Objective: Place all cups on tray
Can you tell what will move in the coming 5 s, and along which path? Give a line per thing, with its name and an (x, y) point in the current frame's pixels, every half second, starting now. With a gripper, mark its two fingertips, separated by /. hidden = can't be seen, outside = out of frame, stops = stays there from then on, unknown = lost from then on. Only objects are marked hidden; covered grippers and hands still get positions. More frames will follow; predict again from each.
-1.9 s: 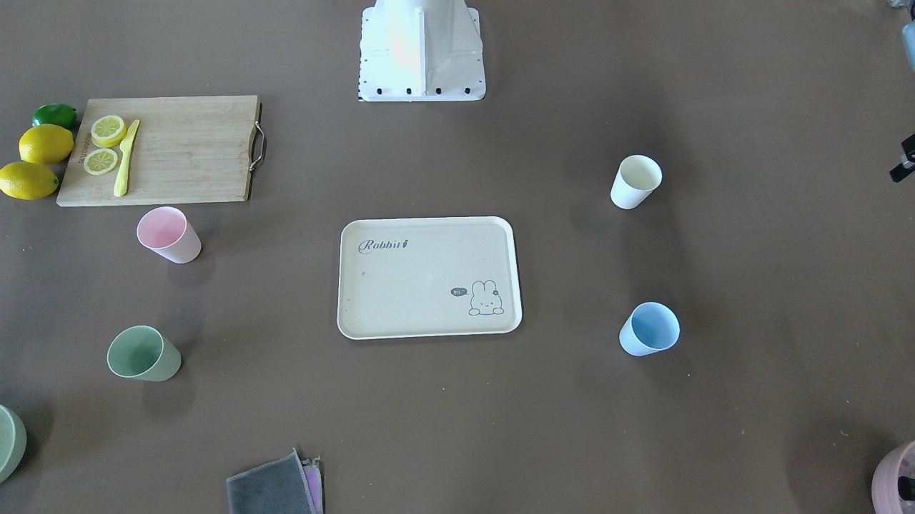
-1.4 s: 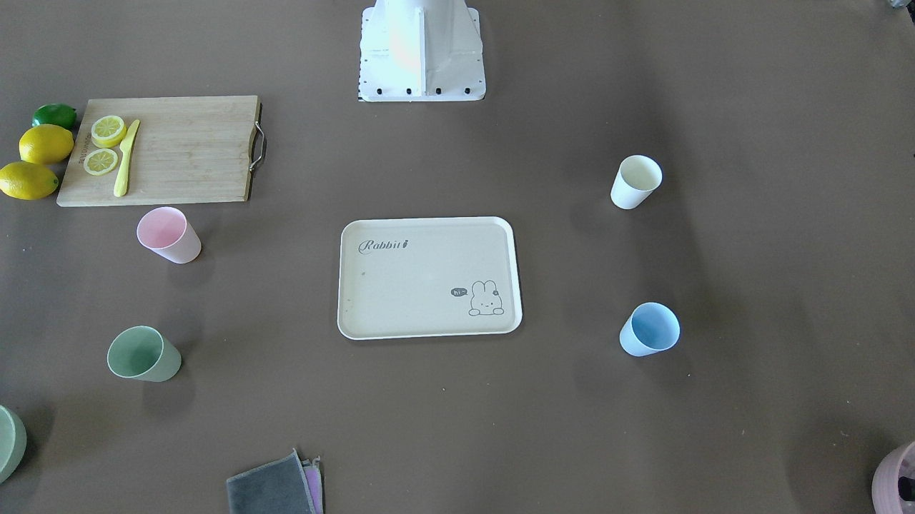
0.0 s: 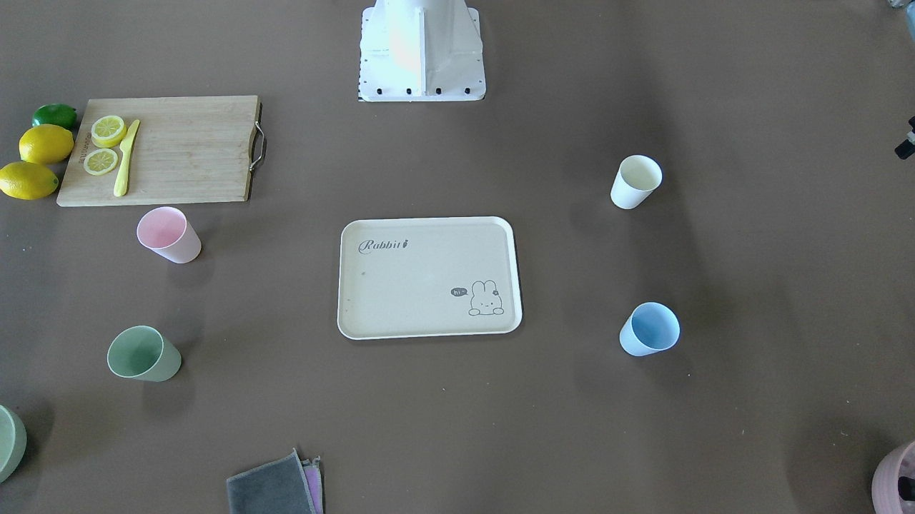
pink cup: (169, 234) (169, 234) (169, 234) (169, 234) (174, 234) (188, 232) (239, 229) (305, 227) (371, 224) (377, 225) (379, 226)
cream cup: (635, 181) (635, 181) (635, 181) (635, 181) (635, 181) (635, 181) (631, 182) (627, 183) (622, 184) (577, 200) (535, 215)
robot's left gripper: outside/(901, 157) (850, 171)/(806, 162) (774, 183)/(729, 178) (764, 186)/(719, 183) (762, 185)/(718, 183) (758, 187)/(714, 187) (716, 179)/(672, 176) (678, 177)/(641, 174) (643, 185)/(638, 185) (608, 196)/(607, 195) (547, 219)/(545, 219)
robot's right gripper: outside (76, 232)/(23, 255) (172, 226)/(124, 245) (163, 226)/(121, 242) (158, 227)/(129, 238) (162, 237)/(160, 237) (237, 238)/(235, 239) (325, 234)/(323, 234) (355, 229)/(353, 230) (357, 230)/(336, 237) (254, 267)/(197, 288)

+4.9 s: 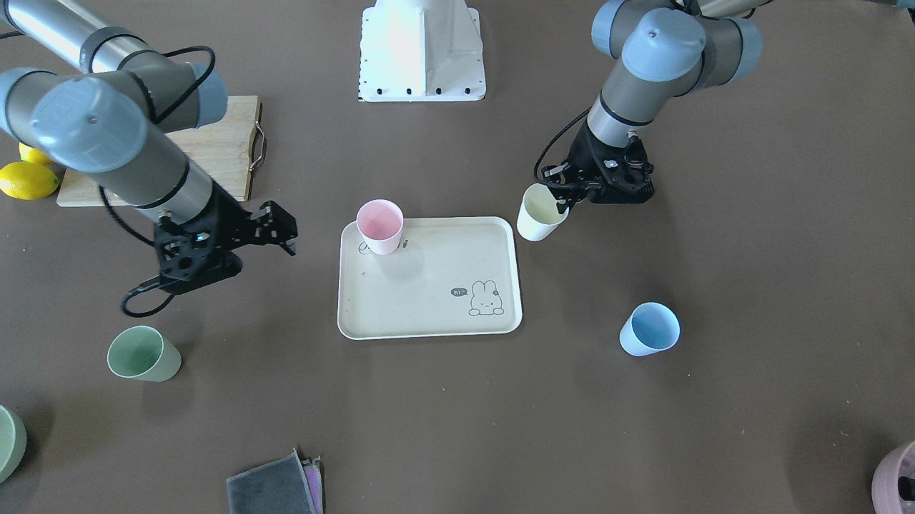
cream cup: (542, 211) (516, 225) (489, 239) (476, 246) stops
green cup: (143, 354) (143, 354) (143, 354) (149, 353) (161, 351) (207, 335) (280, 307) (354, 279) (390, 266) stops
blue cup: (649, 328) (649, 328) (649, 328) (649, 328) (649, 328) (649, 328) (649, 328) (649, 328) (637, 327) (613, 326) (589, 324)
robot's left gripper: (563, 210)/(562, 210) (512, 234)/(510, 235) (495, 242)/(488, 242) (515, 237)/(468, 241) (541, 234)/(490, 238) (669, 238)/(612, 234) (716, 276)/(661, 273) (701, 312)/(651, 311) (699, 321)/(655, 321) (675, 320)/(664, 320) (645, 320)/(644, 320)
robot's right gripper: (292, 253)/(244, 270) (170, 312)/(109, 332) (137, 333)/(76, 349) (129, 344)/(84, 352) (124, 354)/(120, 354) (192, 346)/(189, 346) (328, 284)/(326, 285) (358, 272)/(355, 273) (382, 265)/(341, 275) (384, 262)/(332, 274) (358, 271)/(303, 284)

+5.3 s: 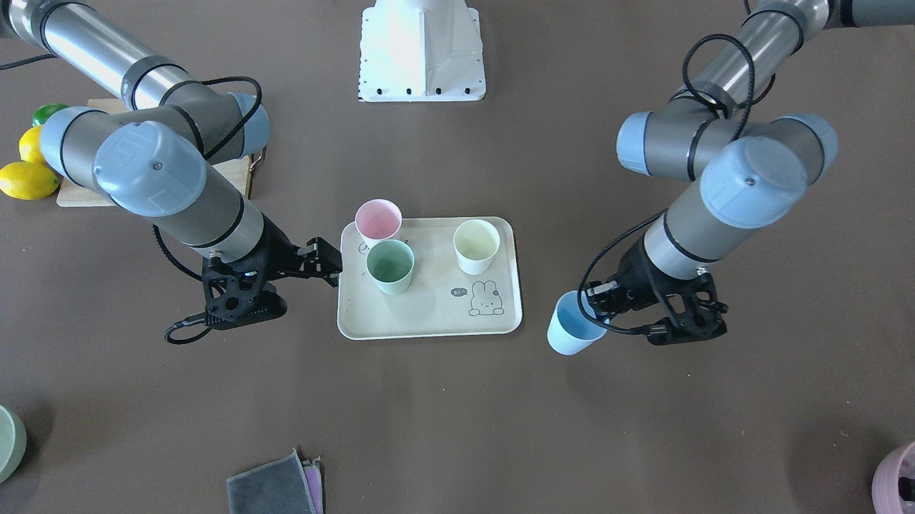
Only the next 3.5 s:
blue cup: (576, 323) (511, 302) (485, 293) stops
robot's left gripper: (601, 317)/(599, 317) (521, 295)/(520, 296) (499, 282)/(495, 282) (581, 286)/(540, 288) (788, 280)/(726, 271) outside/(864, 229) outside/(878, 215) outside/(878, 212)
robot's right gripper: (333, 282)/(277, 295) (273, 302)/(216, 318) (258, 307)/(200, 322) (231, 315)/(171, 331) (113, 327)/(49, 345) outside outside outside

